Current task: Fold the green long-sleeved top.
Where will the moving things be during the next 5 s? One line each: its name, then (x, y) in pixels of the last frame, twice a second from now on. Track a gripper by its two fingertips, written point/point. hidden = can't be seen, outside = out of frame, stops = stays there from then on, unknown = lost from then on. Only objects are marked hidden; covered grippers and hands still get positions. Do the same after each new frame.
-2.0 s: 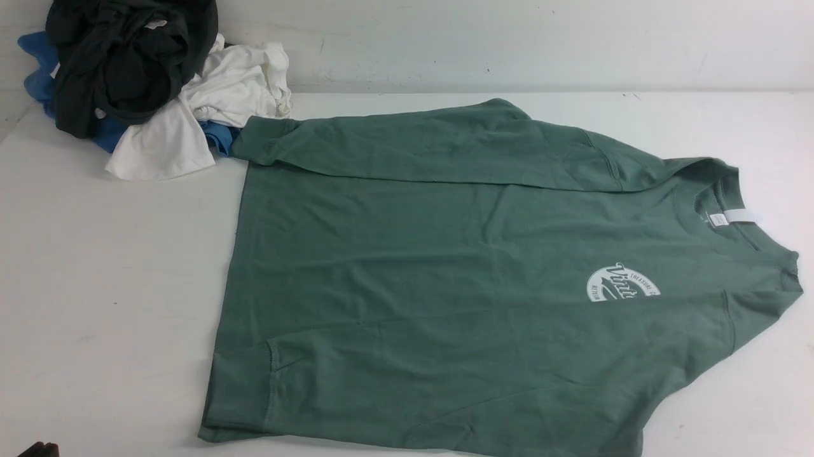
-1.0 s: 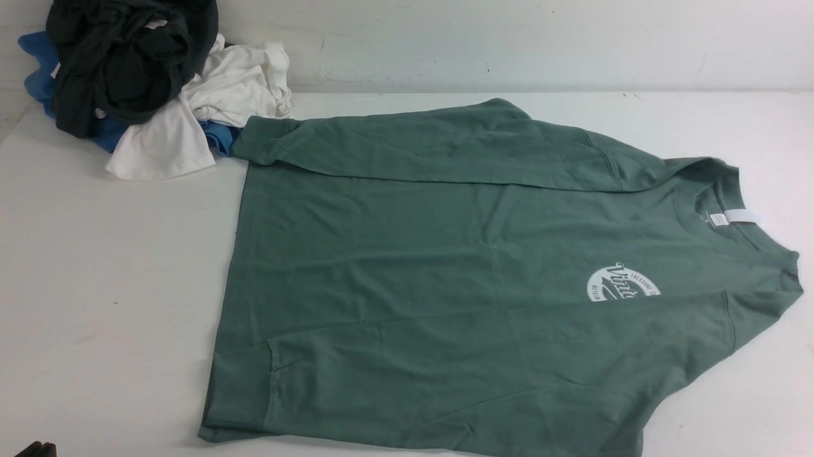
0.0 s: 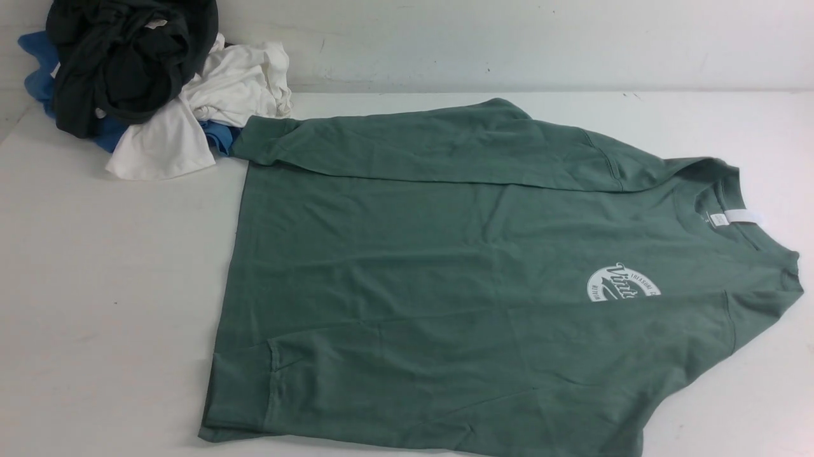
robot's left gripper: outside (116, 244)/(116, 244) (286, 348)/(286, 348) (287, 397)/(287, 397) (228, 359)/(230, 360) (202, 391)/(237, 403) (196, 385)/(231, 394) (214, 385)/(224, 387) (228, 350)/(233, 351) (211, 360)/(240, 369) (225, 379)/(238, 382)
robot's right gripper: outside outside (627, 350)/(628, 350) (587, 385)/(587, 385) (612, 341)/(612, 341) (588, 326)/(588, 326) (587, 326)/(588, 326) stops

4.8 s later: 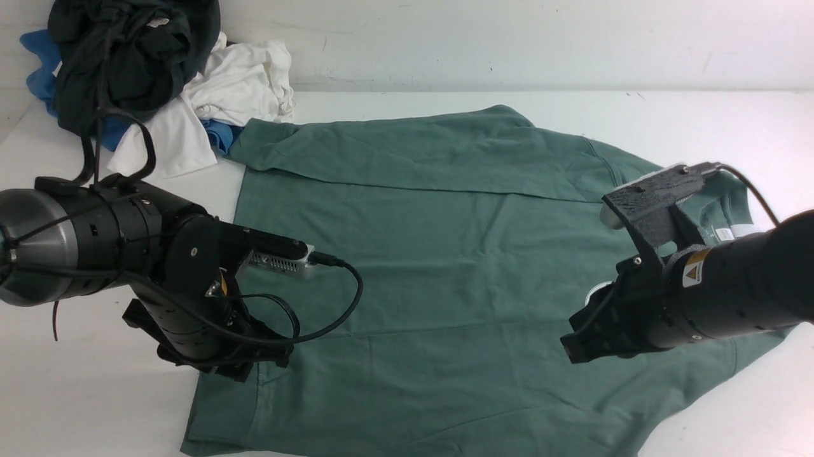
robot's left gripper: (217, 366)/(245, 374) (229, 369)/(229, 369) (192, 374)/(222, 382) (207, 371)/(208, 372) (204, 193)/(205, 193) (248, 187)/(255, 190) (237, 186)/(266, 195) (256, 228)/(267, 232) (263, 185)/(263, 185) (242, 223)/(242, 223) (237, 223)/(237, 223)
robot's right gripper: (581, 325)/(581, 325) (581, 325)/(581, 325) (579, 326)/(579, 325) (578, 326)/(579, 325) (578, 325)/(579, 325) (582, 324)/(583, 324) (582, 321)/(582, 321) (580, 321)/(580, 321) (580, 323)/(581, 323) (582, 323)/(582, 323) (664, 274)/(667, 273)

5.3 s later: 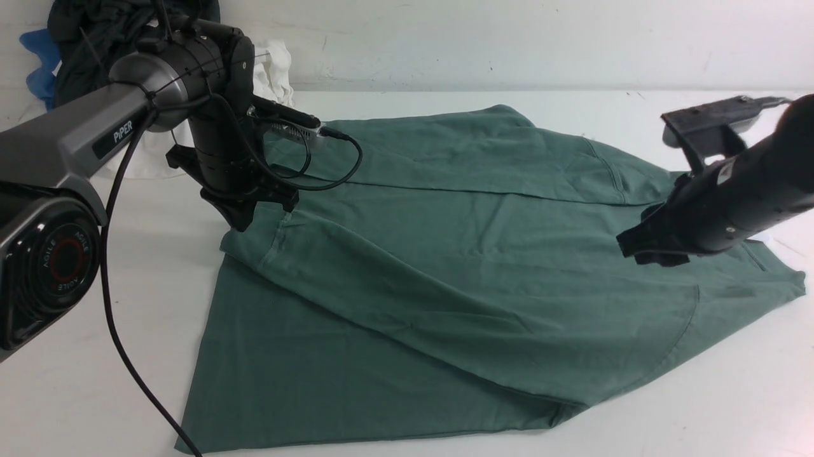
robot's left gripper: (243, 225)/(243, 225) (243, 225)/(243, 225) (239, 200)/(239, 200) (224, 237)/(224, 237) (208, 181)/(232, 191) (251, 158)/(277, 161) (270, 152)/(273, 153) (264, 75)/(266, 76) (240, 202)/(242, 202) (255, 215)/(257, 215) (254, 214)/(256, 215)
robot's right gripper: (639, 254)/(660, 248) (610, 291)/(627, 285) (629, 280)/(629, 280) (645, 249)/(645, 249) (627, 234)/(627, 234) (532, 338)/(532, 338) (530, 354)/(530, 354) (544, 352)/(544, 352) (586, 314)/(586, 314) (616, 224)/(620, 223) (583, 213)/(612, 207)

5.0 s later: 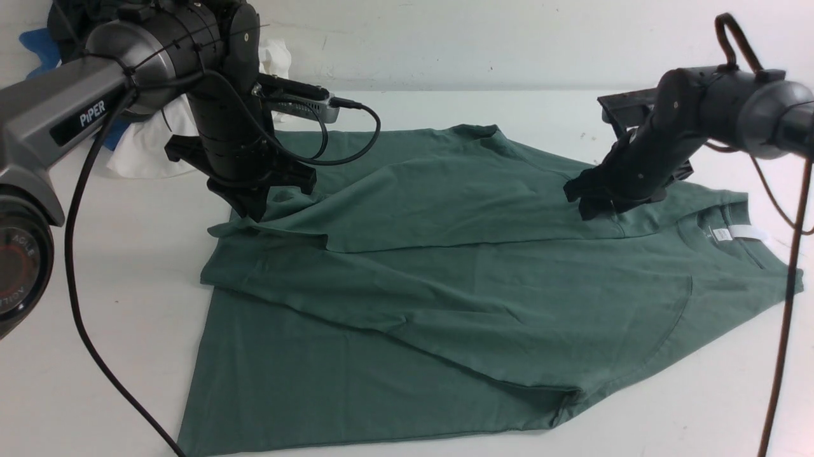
green long-sleeved top: (462, 282) (471, 282) (472, 281) (472, 281) (472, 281) (469, 281) (467, 281) (467, 281) (467, 281) (467, 274) (468, 263)
robot's left gripper: (254, 214)/(256, 215) (254, 212)/(255, 212) (255, 222)/(259, 223) (208, 197)/(249, 216) (248, 273)/(270, 282) (246, 229)/(248, 230) (210, 246)/(218, 248) (190, 262)/(220, 273) (222, 428)/outside (217, 401)/(217, 402) (154, 307)/(155, 308)
robot's right gripper: (583, 213)/(612, 207) (613, 201)/(613, 201) (636, 173)/(637, 173) (645, 161)/(648, 160) (661, 119)/(665, 118) (693, 30)/(698, 28) (694, 19)/(699, 17) (654, 24)/(657, 23) (585, 114)/(588, 113) (637, 60)/(638, 59) (669, 317)/(673, 310)

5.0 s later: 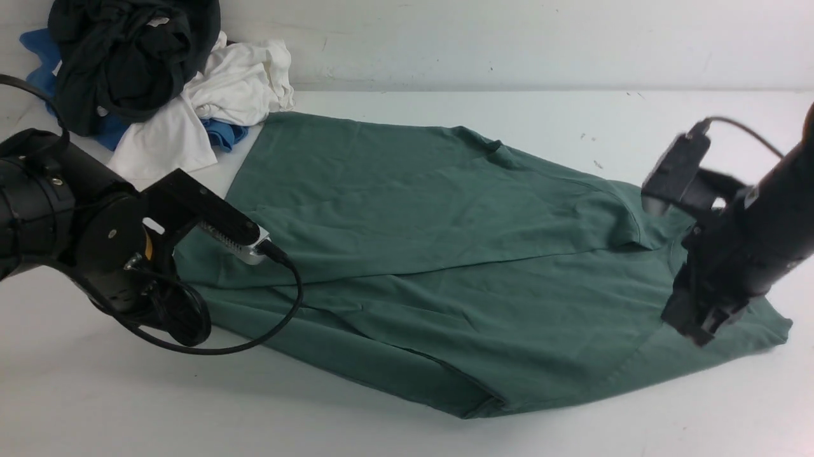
green long-sleeved top: (468, 263) (467, 266) (468, 259) (476, 240) (484, 227) (492, 213) (496, 207) (496, 207) (502, 236) stops
robot's left gripper: (154, 307)/(155, 308) (149, 313)/(150, 313) (147, 275)/(148, 275) (234, 124)/(234, 124) (258, 174)/(259, 174) (268, 126)/(269, 126) (227, 129)/(265, 129) (304, 202)/(306, 203) (280, 259)/(280, 259) (300, 181)/(300, 181) (268, 197)/(268, 198)
robot's right gripper: (669, 317)/(673, 310) (707, 391)/(723, 353) (788, 301)/(789, 299) (745, 194)/(746, 193) (724, 206)/(725, 205) (708, 197)/(709, 197) (693, 168)/(706, 170) (636, 221)/(637, 221) (683, 267)/(683, 267) (524, 205)/(524, 205) (517, 167)/(517, 167)

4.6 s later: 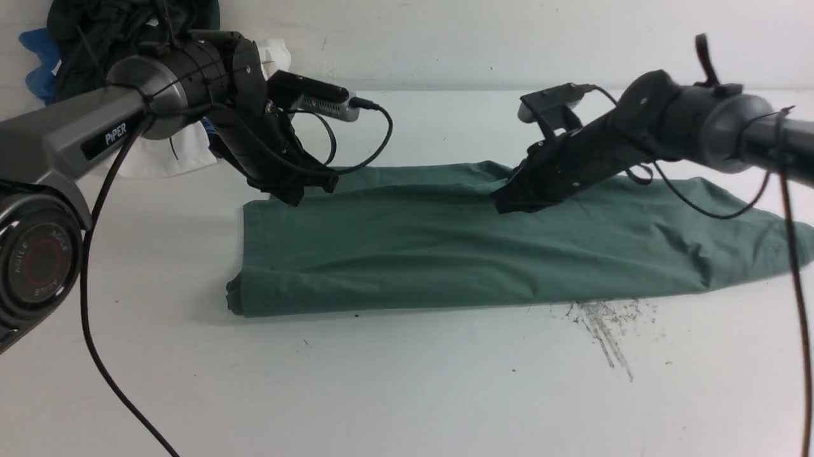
green long-sleeved top: (505, 240) (505, 236) (506, 231) (506, 228) (506, 228) (506, 223) (506, 216) (506, 216) (506, 216) (506, 216) (577, 209)
robot's left gripper: (300, 199)/(300, 199) (258, 187)/(260, 187) (261, 195)/(275, 197) (275, 141)/(276, 141) (269, 199)/(277, 201) (283, 107)/(284, 108) (280, 166)/(300, 169) (263, 190)/(275, 193) (234, 188)/(234, 188) (155, 73)/(155, 73) outside
robot's right gripper: (497, 201)/(498, 201) (521, 152)/(521, 152) (489, 182)/(489, 182) (511, 192)/(511, 192) (511, 202)/(511, 202) (537, 187)/(537, 187) (554, 184)/(554, 184) (702, 177)/(709, 177) (772, 230)/outside (758, 247)/(785, 255) outside

